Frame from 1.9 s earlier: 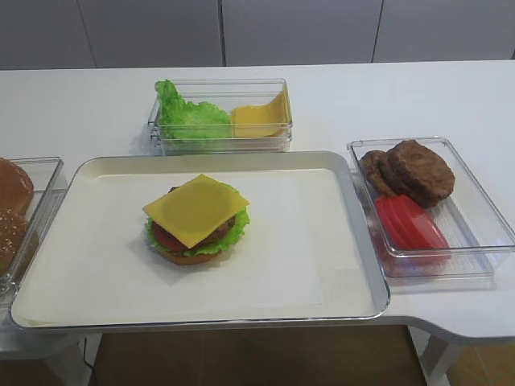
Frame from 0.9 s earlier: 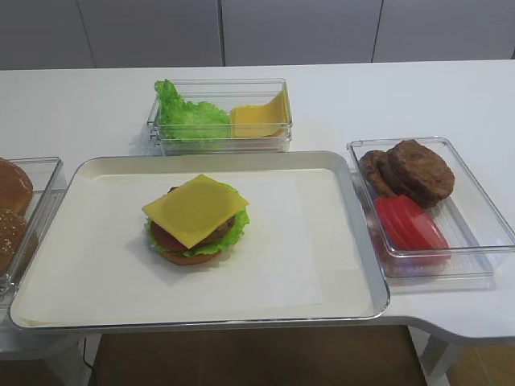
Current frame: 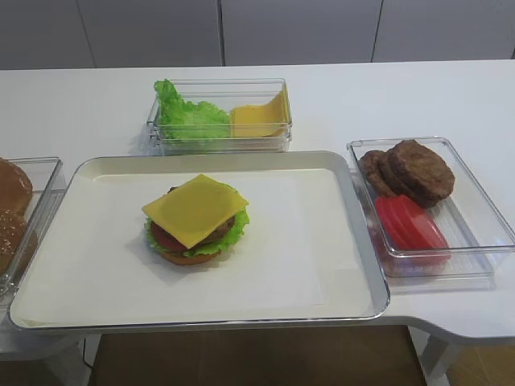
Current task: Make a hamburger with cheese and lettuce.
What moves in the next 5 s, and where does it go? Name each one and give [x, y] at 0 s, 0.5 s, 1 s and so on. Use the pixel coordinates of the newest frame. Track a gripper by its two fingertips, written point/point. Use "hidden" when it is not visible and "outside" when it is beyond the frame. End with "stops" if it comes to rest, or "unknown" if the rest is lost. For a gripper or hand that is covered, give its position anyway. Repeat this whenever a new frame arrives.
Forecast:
sesame top bun: [2, 240] [2, 240] [2, 240] [2, 240] [2, 240] [2, 240] [2, 240] [2, 240] hidden hidden [21, 99]

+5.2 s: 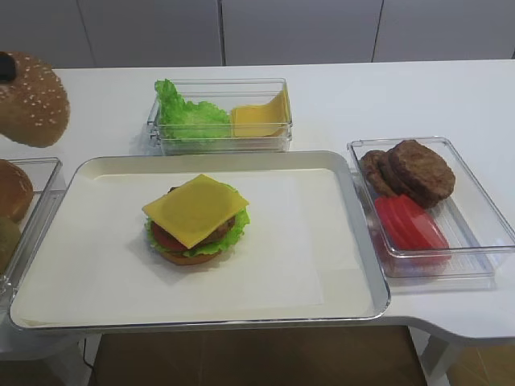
sesame top bun: [21, 99] [83, 108] [130, 107] [152, 138] [163, 158] [178, 171] [192, 184] [189, 190] [190, 191] [197, 194] [197, 195]
robot's left gripper: [20, 79]/[36, 67] [79, 95]/[91, 84] [129, 101]/[135, 86] [149, 135]/[154, 121] [164, 159]/[169, 146] [181, 177]/[187, 164] [187, 180]/[193, 167] [186, 186]/[193, 173] [186, 186]/[193, 174] [192, 193]/[198, 179] [192, 193]/[198, 180]

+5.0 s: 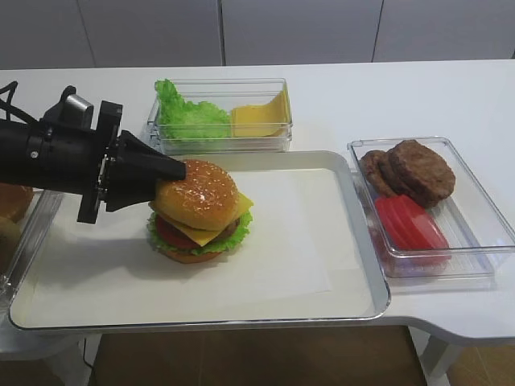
robot's left gripper: [192, 192]/[198, 180] [191, 194]/[198, 178] [190, 196]/[199, 177] [180, 189]/[188, 170] [164, 192]/[173, 174] [142, 168]/[151, 150] [62, 164]/[79, 153] outside outside outside outside

